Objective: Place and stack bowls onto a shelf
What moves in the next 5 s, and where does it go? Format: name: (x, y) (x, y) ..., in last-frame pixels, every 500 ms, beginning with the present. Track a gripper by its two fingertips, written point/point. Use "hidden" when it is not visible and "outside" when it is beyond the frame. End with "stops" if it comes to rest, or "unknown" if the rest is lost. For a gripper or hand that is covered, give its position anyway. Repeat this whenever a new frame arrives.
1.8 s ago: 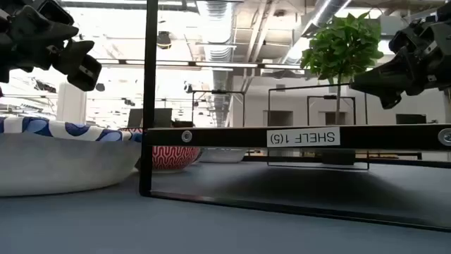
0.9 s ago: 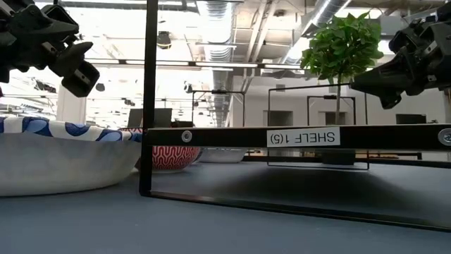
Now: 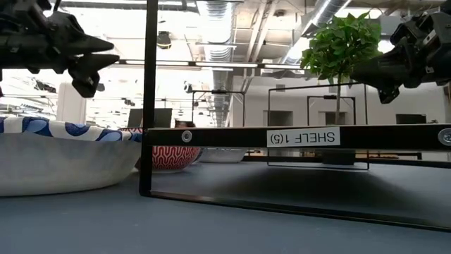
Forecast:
orange patterned bowl: hidden hidden hidden hidden hidden hidden hidden hidden hidden (161, 109) (183, 84)
robot's left gripper: (119, 61)/(115, 51) (120, 63)/(116, 54) (123, 44)/(119, 32) (135, 34)/(138, 19) (139, 63)/(148, 60) (133, 116)/(143, 114) (127, 143)/(135, 142) (133, 143)/(133, 143) (134, 140)/(134, 140) (141, 118)/(141, 118) (177, 80)/(177, 80)
robot's right gripper: (354, 71)/(351, 78) (355, 74)/(351, 81) (355, 75)/(351, 81) (352, 75)/(349, 82) (352, 75)/(349, 82) (352, 76)/(349, 82) (352, 81)/(350, 87) stops

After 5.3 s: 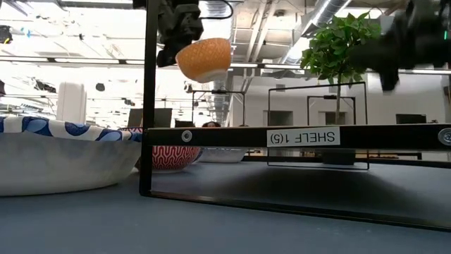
orange patterned bowl: (204, 60) (222, 59) (245, 71) (275, 104) (289, 123) (295, 124) (297, 123) (297, 123) (297, 123) (299, 124) (305, 124)
robot's left gripper: (196, 67)/(196, 67) (211, 59)/(211, 59) (238, 81)/(238, 81) (263, 106)/(263, 106) (272, 121)/(272, 121) (280, 118)/(286, 113) (240, 73)/(241, 68) (229, 90)/(229, 90) (241, 114)/(241, 114) (260, 119)/(260, 119) (278, 109)/(278, 109)
robot's right gripper: (349, 43)/(347, 52) outside (368, 5)/(369, 12) (368, 9)/(369, 15) (368, 17)/(369, 23) (368, 16)/(369, 23) (368, 18)/(369, 24) (369, 24)/(370, 30) stops

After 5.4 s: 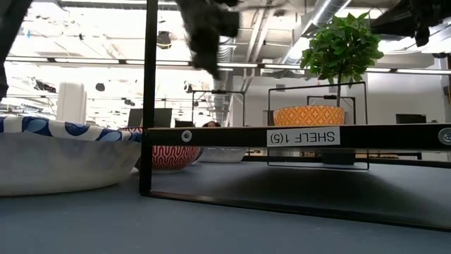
red patterned bowl: (162, 149) (162, 149) (162, 149) (162, 149) (162, 149) (156, 144) (153, 135) (189, 89) (238, 58) (276, 62) (300, 47)
robot's left gripper: (209, 72)/(209, 72) (139, 67)/(138, 64) (163, 104)/(162, 100) (154, 128)/(152, 125) (152, 134)/(151, 130) (142, 158)/(141, 157) (152, 140)/(152, 140) (204, 75)/(204, 74) (242, 58)/(242, 58) (271, 77)/(271, 77) (287, 63)/(288, 62)
robot's right gripper: (369, 27)/(370, 33) (369, 28)/(371, 34) (369, 28)/(371, 34) (369, 27)/(371, 34) (369, 28)/(371, 35) (369, 27)/(371, 35) (369, 28)/(371, 35) (370, 31)/(372, 37) (370, 31)/(372, 37) (371, 36)/(373, 42) (371, 36)/(373, 42)

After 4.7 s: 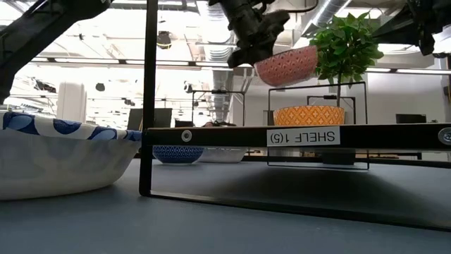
red patterned bowl: (288, 68) (307, 37) (311, 43) (308, 53) (304, 63) (302, 74) (306, 91) (309, 94) (311, 99) (308, 101) (302, 102)
robot's left gripper: (275, 75)/(275, 75) (292, 59)/(293, 58) (289, 63)/(290, 62) (276, 79)/(277, 78) (274, 88)/(275, 88) (277, 87)/(278, 86) (278, 109)/(279, 108) (283, 111)/(284, 111) (282, 122)/(283, 121) (274, 122)/(276, 121) (275, 110)/(276, 109)

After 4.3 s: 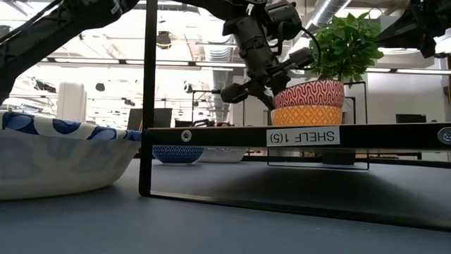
orange patterned bowl: (307, 124) (302, 124) (297, 124) (294, 124) (291, 124) stops
red patterned bowl: (309, 101) (304, 102) (299, 103) (295, 106) (290, 111) stops
robot's left gripper: (278, 121)/(279, 120) (273, 109)/(274, 109) (270, 115)/(272, 115) (268, 116)/(276, 113) (263, 113)/(279, 107) (255, 109)/(272, 101) (239, 92)/(252, 85) (266, 36)/(267, 36) (266, 65)/(266, 65) (258, 85)/(258, 85) (263, 82)/(263, 82)

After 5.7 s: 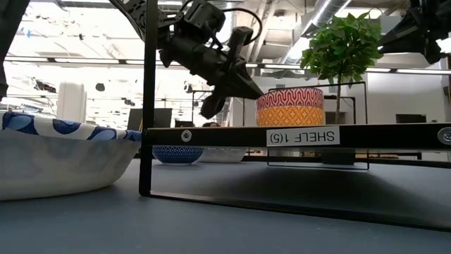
robot's left gripper: (264, 97)/(264, 97) (272, 71)/(272, 71) outside outside outside (210, 2)/(210, 2) (209, 3)/(209, 3) (209, 3)/(209, 3) (209, 5)/(209, 5) (214, 27)/(214, 27) (228, 63)/(228, 63)
robot's right gripper: (375, 46)/(377, 52) (372, 44)/(374, 51) (327, 52)/(329, 61) (311, 70)/(311, 71) (309, 85)/(309, 85) (309, 88)/(309, 88) (310, 91)/(310, 92) (301, 77)/(302, 79) (297, 77)/(298, 78) (295, 57)/(295, 58) (292, 34)/(292, 34)

